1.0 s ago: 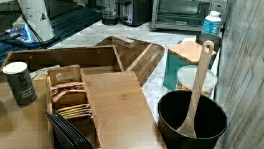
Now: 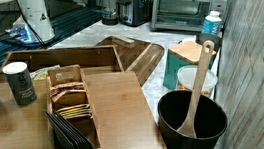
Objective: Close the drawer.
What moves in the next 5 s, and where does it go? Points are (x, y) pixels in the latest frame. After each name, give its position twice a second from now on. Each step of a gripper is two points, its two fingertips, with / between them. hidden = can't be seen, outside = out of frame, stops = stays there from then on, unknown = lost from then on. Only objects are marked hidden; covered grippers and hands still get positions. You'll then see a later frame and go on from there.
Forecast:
black robot gripper: outside (123, 10)/(134, 12) (116, 20)/(124, 22) (107, 33)/(111, 34) (94, 43)/(97, 43) (79, 49)/(83, 48) (78, 51)/(81, 51) (76, 54)/(79, 53) (74, 56)/(78, 56) (73, 64)/(76, 63) (71, 71)/(75, 71)

